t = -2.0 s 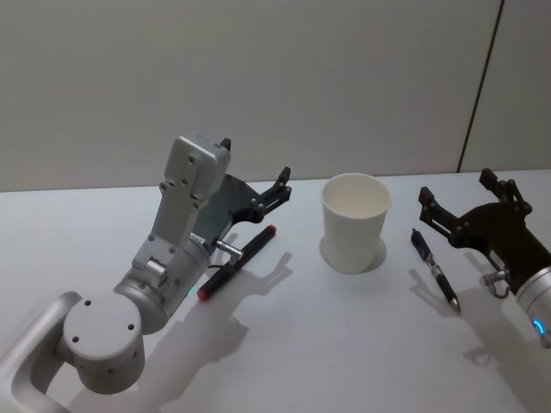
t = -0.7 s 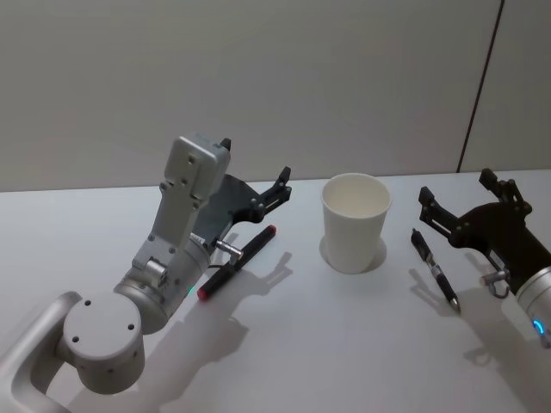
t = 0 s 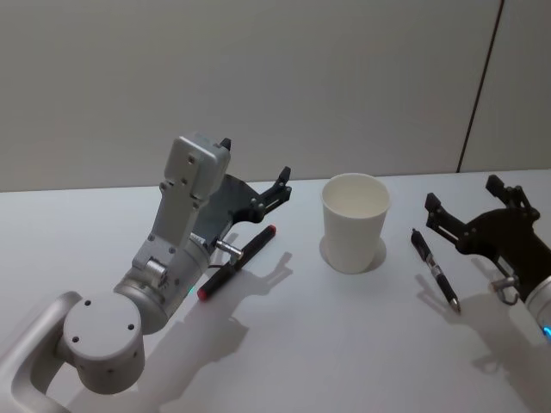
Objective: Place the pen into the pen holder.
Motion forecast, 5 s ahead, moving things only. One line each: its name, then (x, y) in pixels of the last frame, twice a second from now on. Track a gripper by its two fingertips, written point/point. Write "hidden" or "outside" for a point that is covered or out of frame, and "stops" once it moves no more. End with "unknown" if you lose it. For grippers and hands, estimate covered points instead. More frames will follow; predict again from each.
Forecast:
robot's right gripper: (429, 197)/(488, 179) (444, 205)/(504, 190) (433, 211)/(491, 200) (424, 224)/(480, 217) (420, 237)/(475, 230) (412, 248)/(467, 241) (408, 253)/(462, 246) (406, 254)/(461, 247) (406, 259)/(460, 250) (406, 261)/(458, 250) (411, 261)/(453, 252)

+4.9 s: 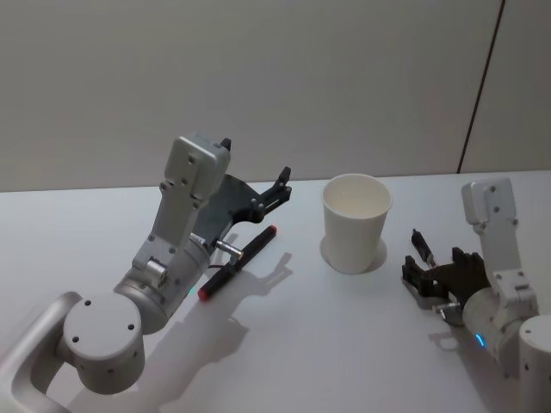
black ballpoint pen: (436, 269) (436, 269) (436, 269) (436, 269) (436, 260) (435, 227) (434, 179) (426, 126) (410, 92) (387, 95) (362, 112)
robot's right gripper: (410, 261)/(453, 252) (413, 260)/(451, 252) (419, 257)/(446, 252) (430, 255)/(437, 254) (430, 250)/(437, 248) (430, 219)/(437, 217) (430, 174)/(437, 172) (425, 118)/(432, 115) (411, 86)/(418, 83) (386, 92)/(392, 89) (360, 108)/(366, 105)

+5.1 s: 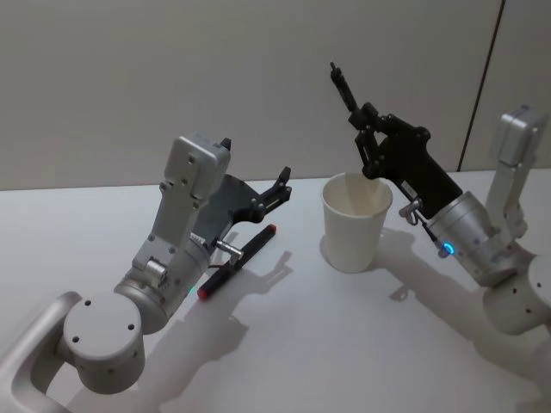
black ballpoint pen: (357, 115) (348, 130) (341, 161) (334, 192) (331, 207) stops
robot's right gripper: (357, 110)/(363, 107) (347, 125)/(353, 122) (343, 137)/(349, 134) (333, 143)/(353, 130) (323, 151)/(363, 125) (345, 143)/(392, 121) (363, 146)/(412, 127) (390, 165)/(442, 148) (417, 186)/(474, 168) (424, 191)/(482, 173) (423, 191)/(482, 173)

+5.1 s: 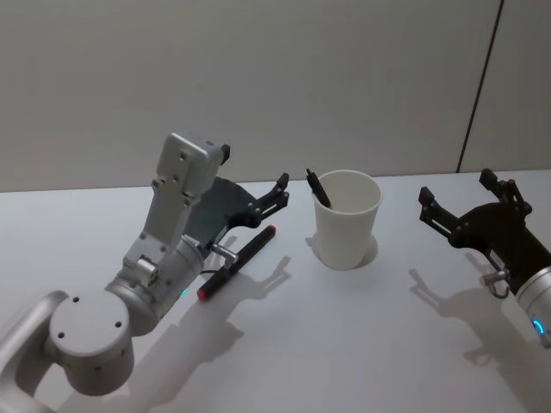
robot's left gripper: (228, 151)/(282, 179) (215, 171)/(268, 200) (216, 199)/(264, 232) (219, 226)/(264, 260) (212, 244)/(256, 276) (208, 256)/(251, 285) (205, 262)/(248, 289) (205, 265)/(248, 292) (206, 270)/(249, 295) (211, 274)/(244, 293) (214, 276)/(243, 293)

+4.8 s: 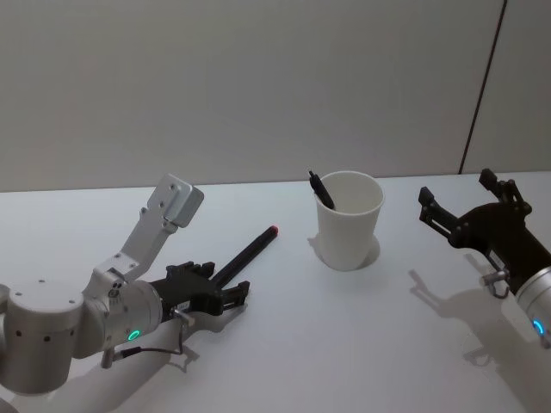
black marker with red ends: (237, 262) (237, 262) (240, 262) (241, 262) (228, 239) (212, 202) (228, 172) (266, 154) (328, 154) (371, 166) (383, 171)
robot's left gripper: (213, 275)/(243, 293) (215, 276)/(242, 291) (221, 277)/(234, 284) (222, 276)/(231, 280) (216, 262)/(225, 266) (196, 219)/(206, 222) (197, 182)/(207, 185) (237, 168)/(246, 173) (303, 180)/(312, 187) (340, 193)/(348, 202) (351, 197)/(360, 206)

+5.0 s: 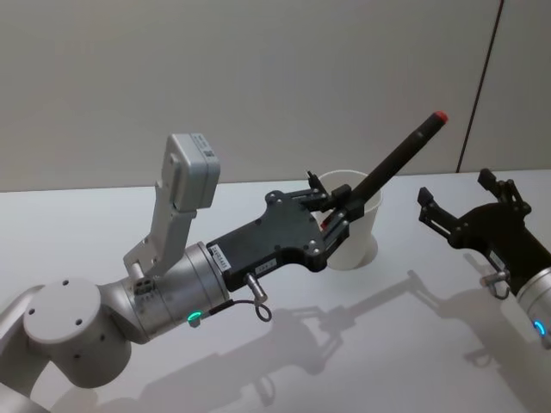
black marker with red ends: (383, 171) (386, 172) (387, 173) (387, 173) (387, 173) (387, 173) (387, 173) (387, 173) (387, 173) (388, 174) (387, 189)
robot's right gripper: (422, 192)/(481, 173) (421, 197)/(476, 177) (429, 200)/(473, 184) (444, 180)/(474, 174) (444, 138)/(465, 148) (419, 132)/(440, 145) (394, 136)/(418, 149) (385, 136)/(409, 151) (386, 137)/(401, 147) (392, 142)/(397, 146) (392, 142)/(398, 146)

